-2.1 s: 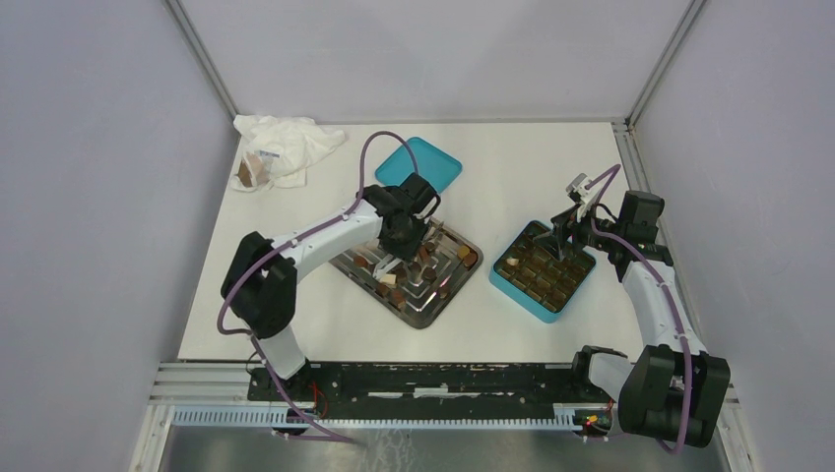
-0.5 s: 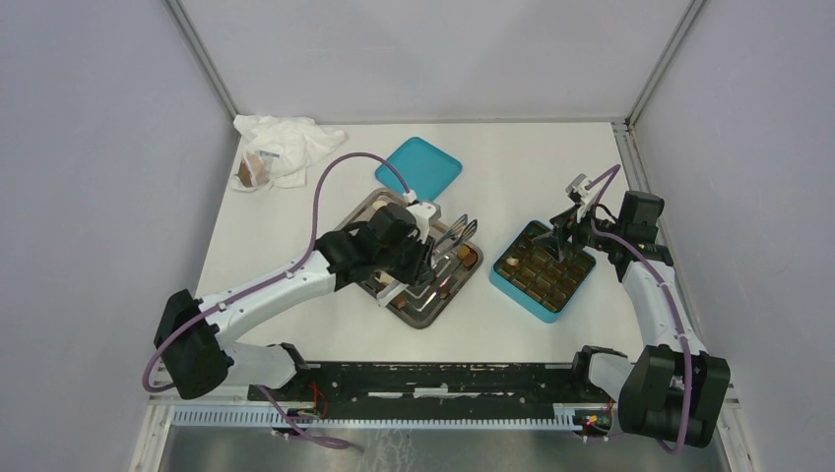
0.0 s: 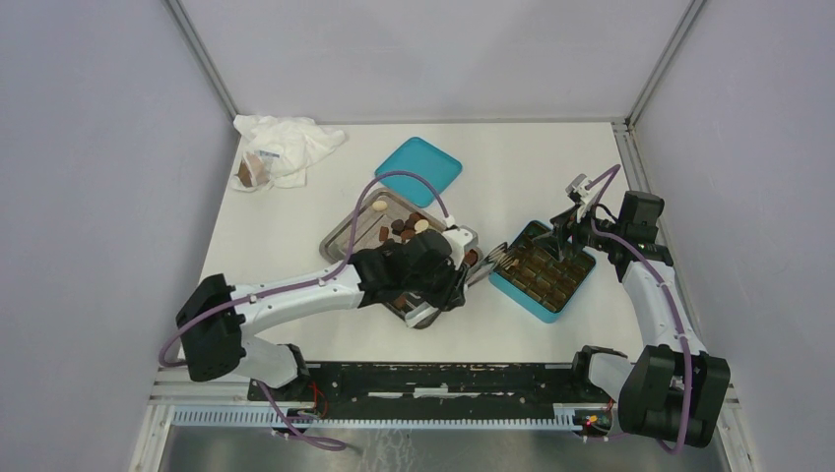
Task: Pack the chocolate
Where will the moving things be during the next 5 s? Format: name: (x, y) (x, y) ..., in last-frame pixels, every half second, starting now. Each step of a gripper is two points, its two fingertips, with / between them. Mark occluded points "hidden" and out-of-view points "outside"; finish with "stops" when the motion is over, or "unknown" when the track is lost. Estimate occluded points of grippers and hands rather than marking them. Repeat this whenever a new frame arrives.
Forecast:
metal tongs: (457, 283) (470, 292) (469, 293) (468, 294) (461, 291) (451, 285) (441, 279) (416, 285) (406, 290) stops
white square chocolate: (501, 252) (506, 267) stops
robot's left gripper: (454, 294)/(463, 300) (465, 297)/(474, 304) (459, 298)/(469, 305) (460, 297)/(470, 305) (461, 297)/(471, 305) (456, 286)/(467, 294) (433, 280)/(445, 287) (403, 286)/(416, 294) (389, 297)/(402, 305) stops

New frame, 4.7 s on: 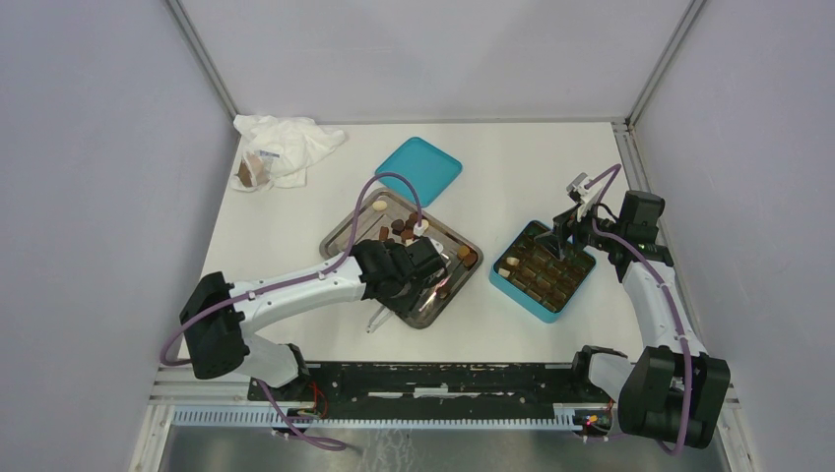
metal tongs: (406, 292) (407, 292) (407, 292) (407, 292) (407, 292) (410, 289) (430, 276) (485, 266) (525, 259) stops
dark chocolate piece: hidden hidden hidden hidden hidden (448, 254) (470, 235) (526, 230) (565, 227) (553, 234) (546, 238)
robot's left gripper: (391, 300)/(405, 308) (391, 300)/(405, 308) (393, 300)/(405, 308) (393, 301)/(405, 308) (393, 301)/(405, 308) (393, 299)/(404, 305) (423, 281)/(434, 286) (484, 281)/(494, 287) (518, 268)/(529, 274) (514, 271)/(525, 277) (511, 271)/(523, 277)
robot's right gripper: (536, 237)/(553, 219) (536, 237)/(553, 219) (536, 237)/(553, 219) (536, 237)/(553, 219) (536, 237)/(553, 219) (536, 237)/(553, 219) (543, 229)/(565, 214) (583, 207)/(616, 208) (591, 204)/(625, 207) stops

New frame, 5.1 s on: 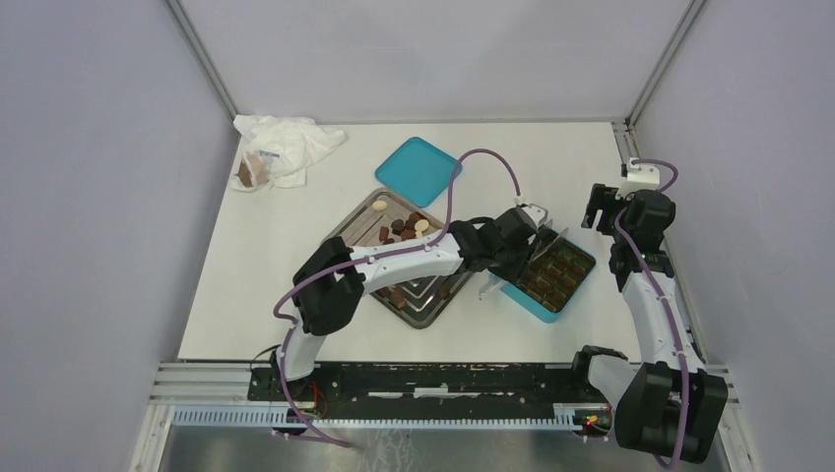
metal tongs: (523, 261) (507, 264) (473, 266) (412, 263) (396, 268) (398, 270) stops
robot's left gripper: (511, 270)/(524, 277) (506, 272)/(518, 279) (465, 273)/(477, 279) (404, 269)/(418, 274) (384, 276)/(400, 279) (388, 279)/(403, 283) (393, 279)/(405, 282) stops
robot's right gripper: (590, 205)/(624, 208) (590, 205)/(624, 208) (558, 216)/(587, 205) (547, 226)/(573, 210) stops

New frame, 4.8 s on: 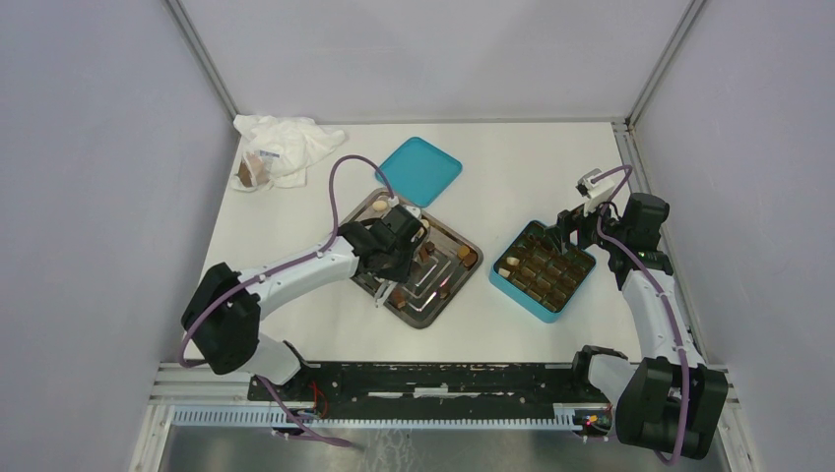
metal tongs: (401, 265) (403, 265) (402, 259) (399, 258) (397, 263) (400, 266) (403, 267) (421, 271) (446, 276) (476, 278) (485, 274)
small cream chocolate: hidden hidden hidden (425, 218) (426, 222) (432, 226) (438, 226) (462, 230) (494, 238) (524, 245) (528, 244)
robot's left gripper: (395, 274)/(406, 277) (397, 274)/(407, 277) (397, 271)/(407, 274) (393, 267)/(403, 269) (392, 274)/(401, 277) (395, 274)/(404, 277) (398, 275)/(407, 278) (409, 276)/(417, 280) (442, 287)/(450, 293) (477, 285)/(484, 291) (480, 282)/(488, 288)
robot's right gripper: (546, 228)/(571, 213) (546, 228)/(571, 213) (546, 228)/(571, 213) (546, 230)/(571, 213) (562, 241)/(585, 226) (569, 252)/(580, 244) (566, 245)/(566, 245) (571, 231)/(571, 231) (564, 231)/(564, 231) stops

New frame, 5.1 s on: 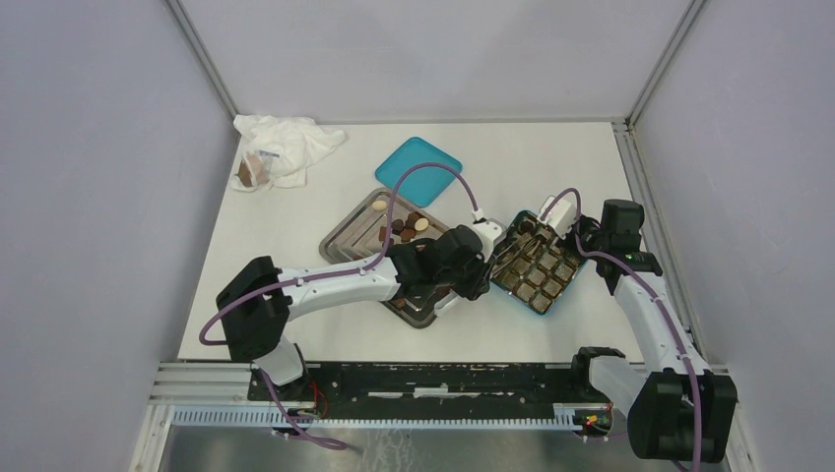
metal tongs: (485, 274) (484, 272) (469, 268) (432, 274) (403, 272) (398, 271) (395, 260) (395, 254) (398, 253) stops
robot's left gripper: (480, 281)/(487, 287) (478, 279)/(487, 286) (472, 274)/(481, 280) (423, 279)/(433, 285) (392, 278)/(403, 283) (389, 281)/(402, 285) (387, 266)/(398, 269) (387, 265)/(398, 268) (390, 263)/(402, 266) (392, 257)/(405, 262) (393, 256)/(405, 261)
robot's right gripper: (562, 232)/(562, 232) (562, 233)/(562, 233) (561, 236)/(561, 236) (563, 249)/(566, 247) (561, 254)/(573, 240) (559, 250)/(576, 231) stops

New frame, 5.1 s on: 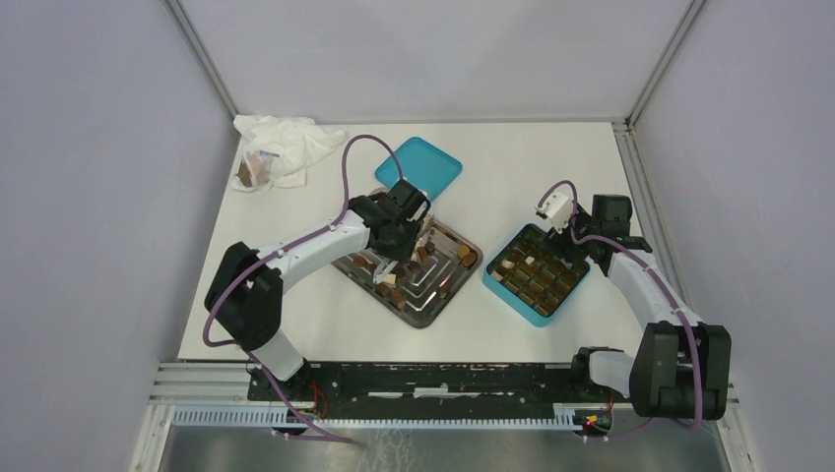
metal tongs: (401, 249) (400, 249) (397, 251) (404, 263) (451, 284) (478, 289) (480, 289) (480, 289) (479, 288) (472, 284) (438, 272)
oval cream chocolate: hidden hidden hidden (439, 232) (496, 254) (522, 266) (522, 267) (521, 266) (520, 273) stops
robot's left gripper: (393, 256)/(406, 260) (393, 258)/(404, 262) (390, 256)/(401, 260) (394, 269)/(405, 274) (444, 297)/(453, 304) (472, 299)/(481, 307) (472, 300)/(481, 307) (472, 298)/(482, 306) (472, 299)/(483, 307) (470, 294)/(479, 301) (421, 275)/(431, 280)

